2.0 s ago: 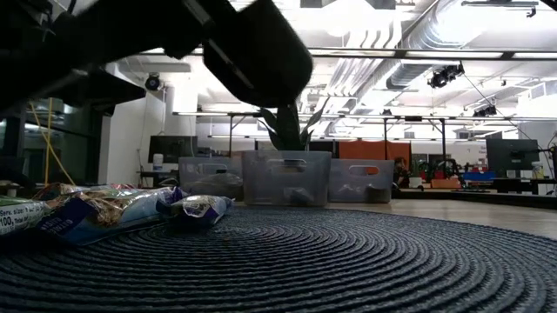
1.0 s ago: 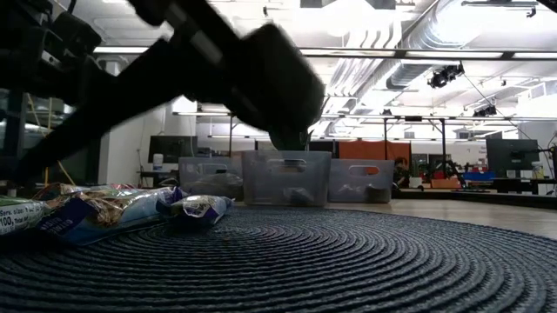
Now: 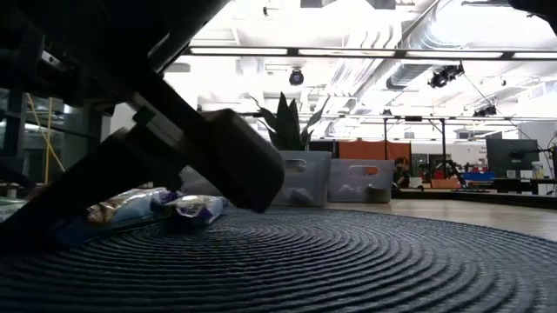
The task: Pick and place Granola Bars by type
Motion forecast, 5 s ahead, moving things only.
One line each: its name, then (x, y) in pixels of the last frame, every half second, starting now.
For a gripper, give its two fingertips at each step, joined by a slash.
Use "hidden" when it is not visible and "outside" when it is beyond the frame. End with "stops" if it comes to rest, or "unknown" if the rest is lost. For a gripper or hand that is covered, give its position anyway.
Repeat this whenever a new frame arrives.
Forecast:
right gripper: (0, 204)/(0, 245) (0, 204)/(0, 234) (0, 204)/(0, 222) outside outside outside outside outside outside outside outside

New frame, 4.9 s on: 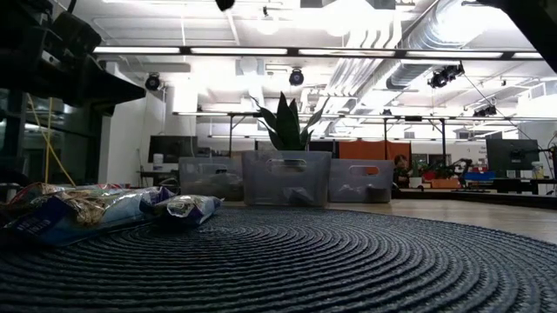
green-wrapped granola bar: hidden (187, 27) (225, 71) (216, 112) (214, 141) (212, 155) (206, 169) (203, 177) stops
right gripper: outside (189, 19)/(194, 25) (225, 63)/(230, 68) (216, 105)/(220, 110) (215, 133)/(219, 137) (214, 147)/(218, 151) (210, 150)/(217, 155) (198, 133)/(207, 139) (181, 104)/(191, 113) (172, 46)/(178, 63) outside

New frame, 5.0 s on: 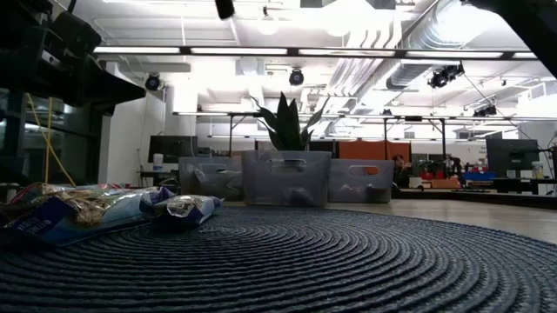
right gripper: outside outside outside outside outside (160, 55)/(195, 72) (161, 132)/(205, 152) (166, 170)/(218, 188) (170, 186)/(222, 200) (173, 195)/(226, 209) (179, 200)/(224, 213)

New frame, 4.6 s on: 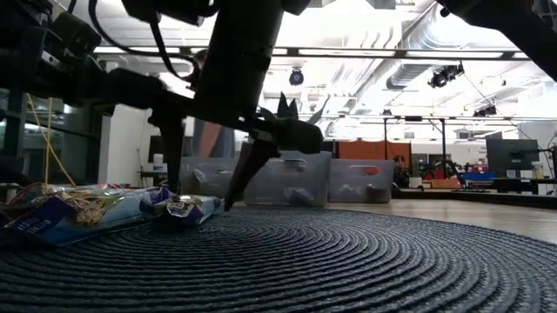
blue-wrapped granola bar: (188, 210) (190, 210) (192, 210) (190, 209) (187, 209) (183, 206) (176, 200) (170, 194) (163, 161) (169, 72) (196, 2)
right gripper: (173, 197)/(226, 211) (180, 201)/(224, 213) (187, 205)/(221, 216) (186, 205)/(219, 215) (184, 205)/(217, 215) (182, 198)/(212, 208) (177, 184)/(201, 192) (172, 169)/(190, 176) (167, 135)/(184, 143) (168, 96)/(183, 104) outside

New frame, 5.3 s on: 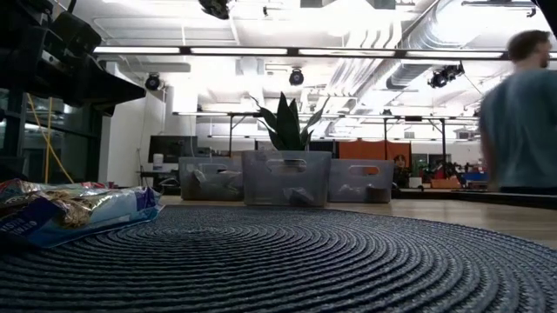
blue-wrapped granola bar: (215, 3) (239, 1) (274, 27) (299, 55) (286, 92) (274, 127) (269, 151) (267, 164) (266, 171) (267, 180) (268, 191)
right gripper: outside outside outside (293, 43)/(300, 46) (278, 77)/(286, 78) (266, 109)/(275, 109) (261, 134)/(269, 134) (258, 145)/(267, 145) (257, 148)/(267, 148) (236, 110)/(251, 116) (209, 62)/(231, 77)

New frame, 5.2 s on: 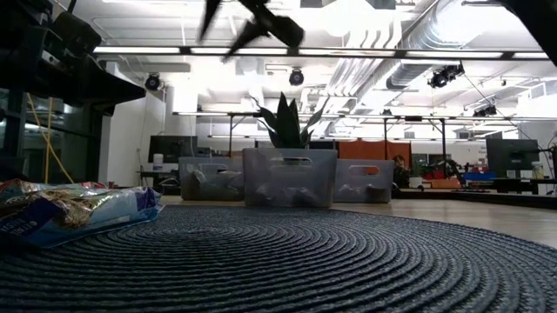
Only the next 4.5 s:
right gripper: (198, 43)/(223, 61) outside outside outside outside (73, 116)/(152, 152) (100, 167)/(176, 195) (119, 192)/(184, 212) (110, 187)/(168, 208) (107, 187)/(162, 208)

